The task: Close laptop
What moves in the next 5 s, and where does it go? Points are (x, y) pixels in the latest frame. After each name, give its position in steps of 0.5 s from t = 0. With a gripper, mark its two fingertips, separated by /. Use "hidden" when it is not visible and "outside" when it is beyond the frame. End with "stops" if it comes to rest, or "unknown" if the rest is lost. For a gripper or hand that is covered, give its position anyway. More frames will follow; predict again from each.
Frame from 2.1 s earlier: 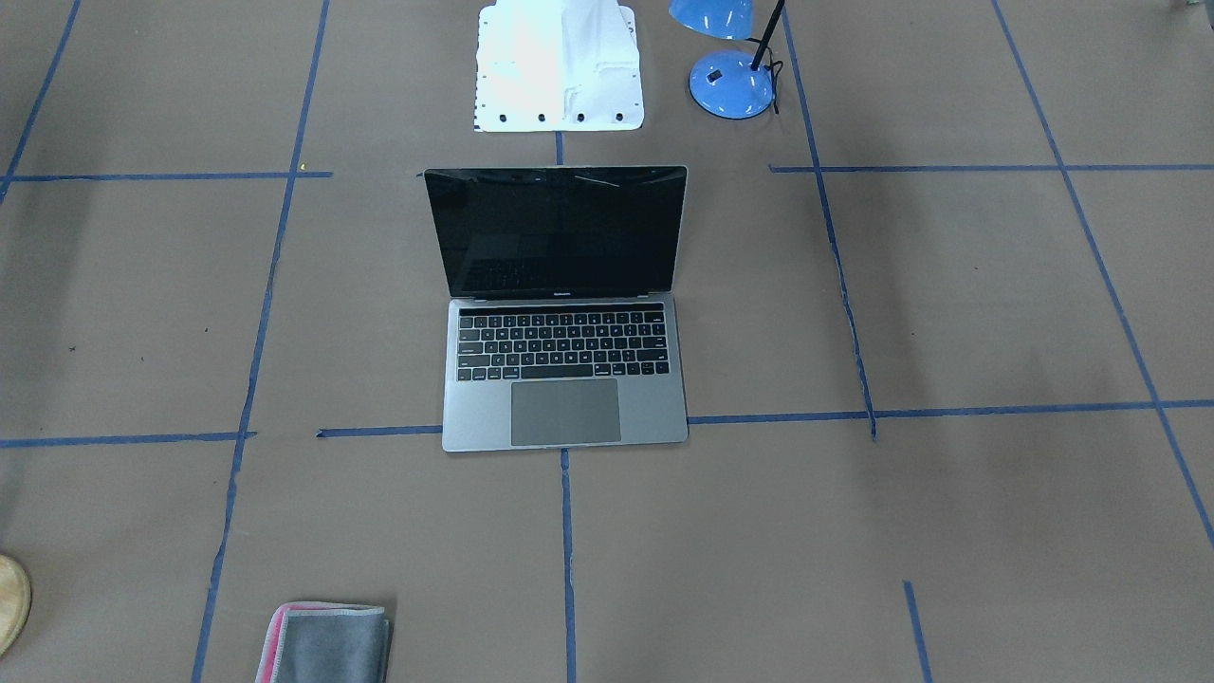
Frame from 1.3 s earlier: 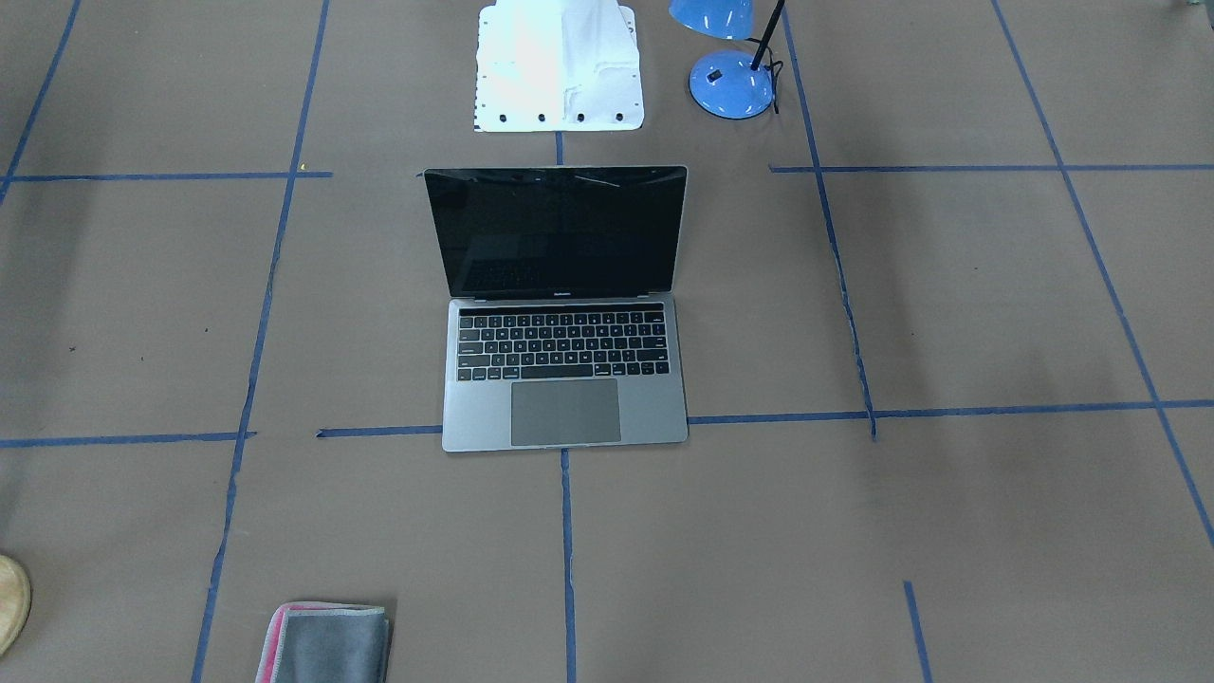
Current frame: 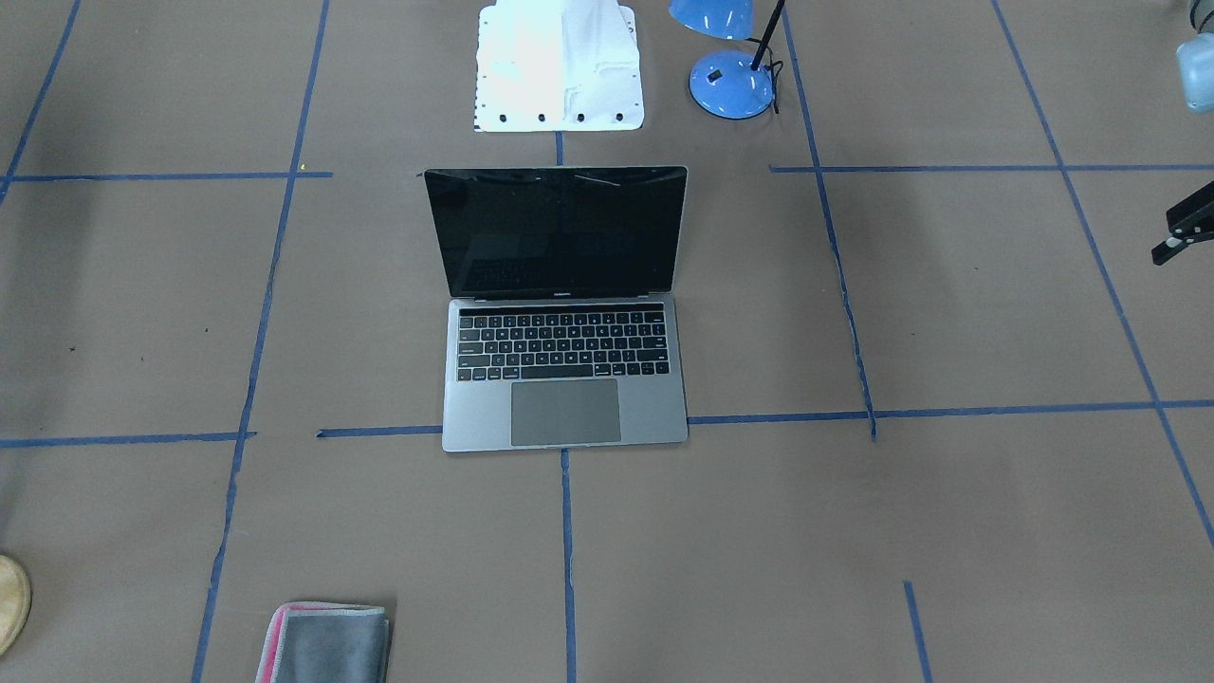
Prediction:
grey laptop: (560, 307) (560, 307) (560, 307) (560, 307) (560, 307) (560, 307) (560, 308) (560, 309) (560, 311) (560, 322) (560, 333)
robot's left gripper: outside/(1157, 261) (1071, 283)/(1010, 259) (936, 251)/(879, 231) (832, 208)/(777, 188) (785, 189)/(732, 167) (701, 167)/(681, 157) (653, 153)/(652, 153) (644, 157)/(644, 157) (660, 181)/(659, 181) (659, 202)/(659, 202) (661, 232)/(661, 231)
robot's right gripper: outside (40, 229)/outside (154, 201)/(105, 236) (271, 169)/(223, 201) (372, 144)/(326, 175) (421, 148)/(410, 156) (471, 152)/(471, 152) (480, 172)/(480, 172) (481, 197)/(481, 198) (473, 207)/(473, 207) (471, 224)/(471, 224)

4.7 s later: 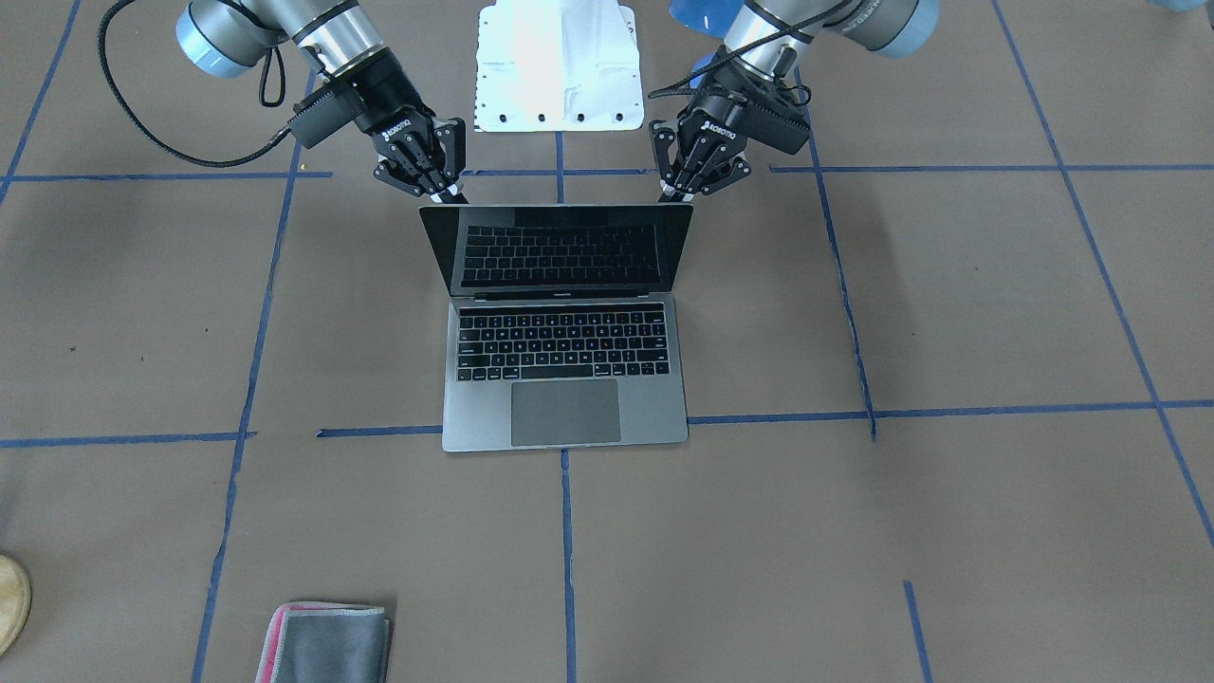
grey laptop: (560, 326) (561, 339) (562, 351) (562, 358) (563, 365) stops
robot's left gripper: (662, 215)/(661, 215) (662, 244)/(662, 243) (663, 263)/(662, 263) (667, 291)/(666, 291) (666, 324)/(665, 324) (661, 366)/(660, 366) (657, 375)/(656, 375) (692, 357)/(649, 357) (765, 306)/(696, 307) (913, 295)/(841, 286) (1165, 271)/(1085, 256)
robot's right gripper: (469, 214)/(469, 214) (471, 233)/(470, 234) (469, 271)/(468, 271) (468, 311)/(468, 311) (474, 350)/(474, 350) (481, 392)/(480, 392) (483, 399)/(479, 399) (482, 385)/(439, 382) (414, 335)/(341, 334) (228, 306)/(145, 316) outside

